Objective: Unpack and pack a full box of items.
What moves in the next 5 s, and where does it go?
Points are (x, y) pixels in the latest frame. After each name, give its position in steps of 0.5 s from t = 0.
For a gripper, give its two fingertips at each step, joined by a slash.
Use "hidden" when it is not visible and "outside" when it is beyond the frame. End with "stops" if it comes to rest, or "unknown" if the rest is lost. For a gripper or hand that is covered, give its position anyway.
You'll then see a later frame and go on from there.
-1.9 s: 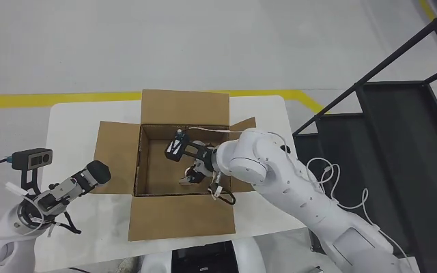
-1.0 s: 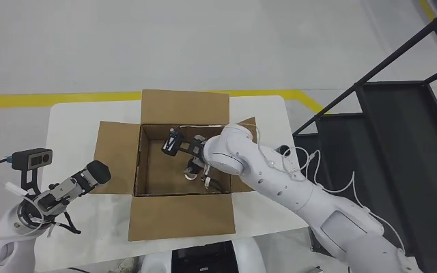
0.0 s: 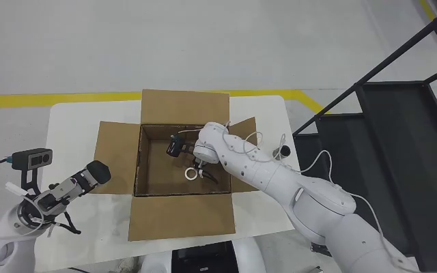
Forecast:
metal bolt: hidden hidden (180, 169) (210, 170) (267, 159) (282, 159) (277, 167) (272, 175) (272, 180) hidden hidden
robot's right gripper: (195, 171)/(204, 148) (201, 161)/(201, 160) (186, 170)/(187, 168) (207, 175)/(208, 173) (266, 161)/(266, 160) (283, 158)/(284, 157) (275, 171)/(276, 171) (274, 178)/(275, 178) (266, 185)/(281, 180) (276, 178)/(306, 171) (261, 168)/(295, 131)

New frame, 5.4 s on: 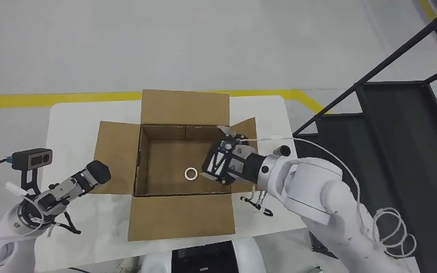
robot's right gripper: (200, 179)/(222, 127) (191, 178)/(211, 137) (194, 175)/(213, 136) (196, 177)/(214, 138) (200, 183)/(214, 148) stops

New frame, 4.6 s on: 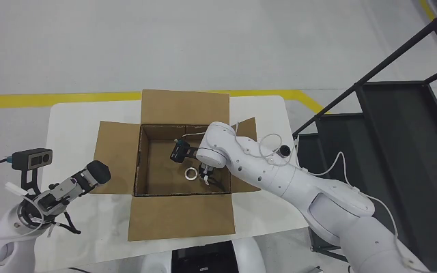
robot's right gripper: (200, 183)/(214, 148) (200, 183)/(214, 148) (200, 183)/(214, 148) (200, 183)/(214, 148) (200, 183)/(214, 148) (200, 183)/(214, 148) (200, 183)/(214, 148) (200, 183)/(214, 148) (200, 183)/(214, 148) (186, 185)/(196, 149) (185, 183)/(196, 153)

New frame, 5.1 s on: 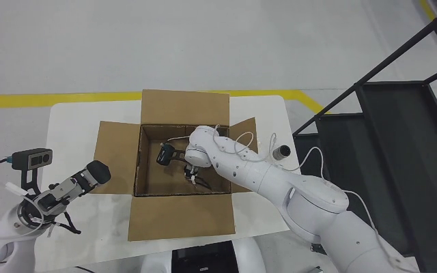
metal ring: (191, 173) (191, 173) (190, 168) (189, 163) (192, 159) (198, 156) (199, 156) (204, 153) (238, 149) (287, 173) (290, 182)
robot's right gripper: (186, 181)/(195, 155) (190, 178)/(196, 160) (191, 174)/(194, 167) (191, 160)/(191, 160) (189, 153)/(189, 152) (198, 150)/(198, 149) (198, 150)/(198, 149) (198, 150)/(198, 149) (246, 137)/(246, 137) (287, 175)/(287, 175) (289, 178)/(289, 178)

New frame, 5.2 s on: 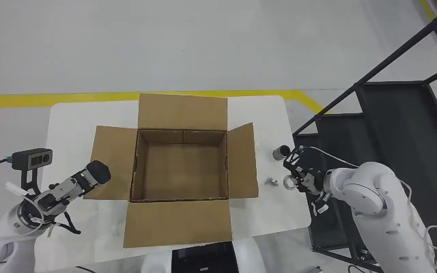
metal ring: (290, 182) (284, 195) (281, 200) (279, 202) (279, 202) (279, 202) (279, 202) (279, 202) (279, 202) (279, 201) (287, 188)
robot's right gripper: (291, 179)/(291, 178) (286, 198)/(286, 197) (284, 198)/(285, 197) (276, 203)/(297, 185) (280, 212)/(296, 182) (293, 202)/(313, 175) (280, 203)/(301, 177) (280, 203)/(291, 187) (279, 202)/(286, 192) (279, 201)/(281, 198) (289, 185)/(289, 185)

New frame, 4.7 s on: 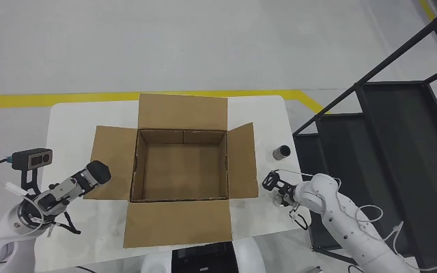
metal ring: (279, 200) (290, 179) (278, 162) (237, 157) hidden hidden (206, 156) stops
robot's right gripper: (280, 197)/(281, 196) (298, 174)/(298, 173) (278, 156)/(278, 155) (230, 147)/(231, 147) (212, 155)/(212, 155) (208, 157)/(211, 150) (205, 173)/(220, 129) (275, 159)/(301, 127) (277, 193)/(296, 162) (264, 198)/(281, 171) (265, 193)/(278, 175)

